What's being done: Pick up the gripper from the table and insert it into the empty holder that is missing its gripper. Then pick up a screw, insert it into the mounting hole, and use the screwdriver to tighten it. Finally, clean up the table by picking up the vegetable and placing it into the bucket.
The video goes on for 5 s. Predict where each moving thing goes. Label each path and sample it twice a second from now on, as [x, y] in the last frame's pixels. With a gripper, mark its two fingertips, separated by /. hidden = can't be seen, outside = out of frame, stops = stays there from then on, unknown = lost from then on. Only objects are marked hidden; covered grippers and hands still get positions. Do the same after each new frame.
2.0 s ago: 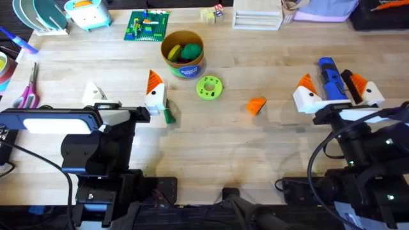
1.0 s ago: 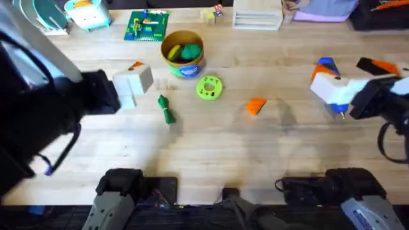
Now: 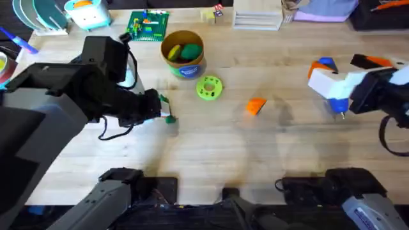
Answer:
robot's left gripper: [165, 114]/[165, 114] [171, 74]/[197, 67] [186, 57]/[210, 47] [223, 31]/[255, 57] [216, 74]/[241, 109] [209, 95]/[232, 128] stops
robot's right gripper: [313, 65]/[352, 60] [313, 65]/[351, 60] [313, 65]/[351, 60] [313, 65]/[351, 60] [313, 65]/[351, 60] [313, 65]/[351, 60] [313, 65]/[351, 60] [312, 68]/[350, 63] [268, 104]/[293, 93] [248, 112]/[270, 96] [259, 102]/[259, 102]

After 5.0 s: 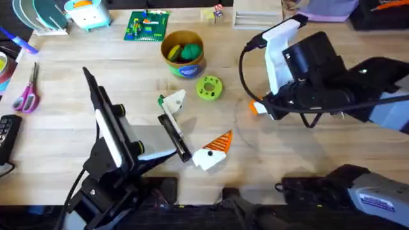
orange gripper finger: [258, 106] [266, 80] [238, 79] [209, 93] [199, 101] [196, 101] [192, 99] [187, 99] stops
robot's left gripper: [209, 98]/[231, 130] [209, 98]/[231, 130] [209, 98]/[231, 130] [209, 98]/[231, 130] [208, 97]/[231, 129] [208, 97]/[231, 128] [207, 97]/[231, 127] [204, 94]/[229, 123] [201, 91]/[227, 118] [205, 94]/[230, 124] [207, 95]/[231, 126]
robot's right gripper: [259, 102]/[259, 102] [271, 77]/[271, 77] [244, 80]/[244, 80] [213, 92]/[213, 92] [203, 100]/[203, 100] [202, 97]/[202, 97] [192, 98]/[192, 98] [185, 98]/[185, 98] stops

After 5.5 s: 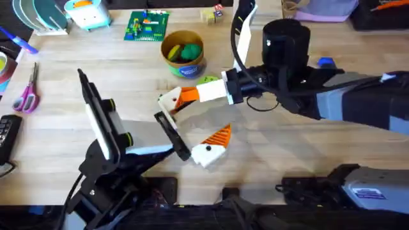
robot's left gripper: [206, 95]/[231, 125] [207, 97]/[231, 125] [207, 98]/[231, 126] [207, 99]/[231, 126] [207, 99]/[231, 126] [207, 98]/[231, 126] [206, 97]/[230, 124] [197, 92]/[224, 114] [197, 92]/[224, 114] [197, 92]/[224, 114] [201, 94]/[227, 118]
robot's right gripper: [182, 99]/[184, 98] [183, 101]/[187, 100] [181, 101]/[187, 98] [183, 100]/[191, 99] [190, 95]/[195, 96] [194, 96]/[194, 96] [192, 95]/[192, 95] [181, 90]/[181, 90] [180, 90]/[181, 90] [178, 91]/[183, 93] [176, 95]/[182, 97]

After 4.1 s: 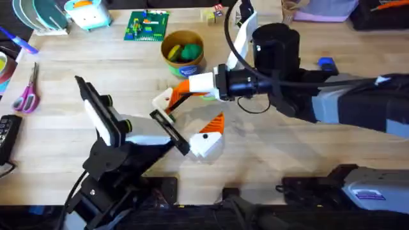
robot's right gripper: [179, 90]/[182, 91] [178, 91]/[182, 93] [175, 95]/[182, 97] [173, 90]/[188, 96] [200, 66]/[214, 68] [217, 83]/[233, 69] [210, 95]/[219, 78] [210, 96]/[215, 85] [210, 94]/[213, 89] [211, 91]/[211, 91] [202, 98]/[214, 75]

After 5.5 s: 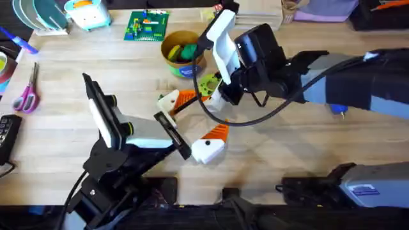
robot's right gripper: [203, 98]/[216, 77] [203, 98]/[212, 83] [205, 96]/[210, 89] [204, 93]/[208, 88] [203, 95]/[208, 87] [203, 94]/[207, 88] [201, 96]/[205, 90] [203, 97]/[206, 92] [203, 98]/[207, 92] [205, 98]/[209, 91] [206, 99]/[210, 91]

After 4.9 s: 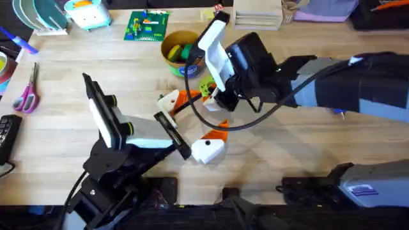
small black screw: [207, 90] [207, 90] [207, 90] [204, 91] [204, 70] [198, 60] [185, 73] [171, 86] [168, 90] [167, 94] [167, 98]
robot's right gripper: [205, 99]/[209, 92] [206, 98]/[211, 91] [207, 97]/[209, 94] [207, 92]/[207, 92] [216, 76]/[216, 76] [193, 68]/[193, 68] [173, 82]/[173, 82] [170, 91]/[170, 91] [170, 91]/[170, 91] [170, 94]/[170, 94] [171, 98]/[171, 98]

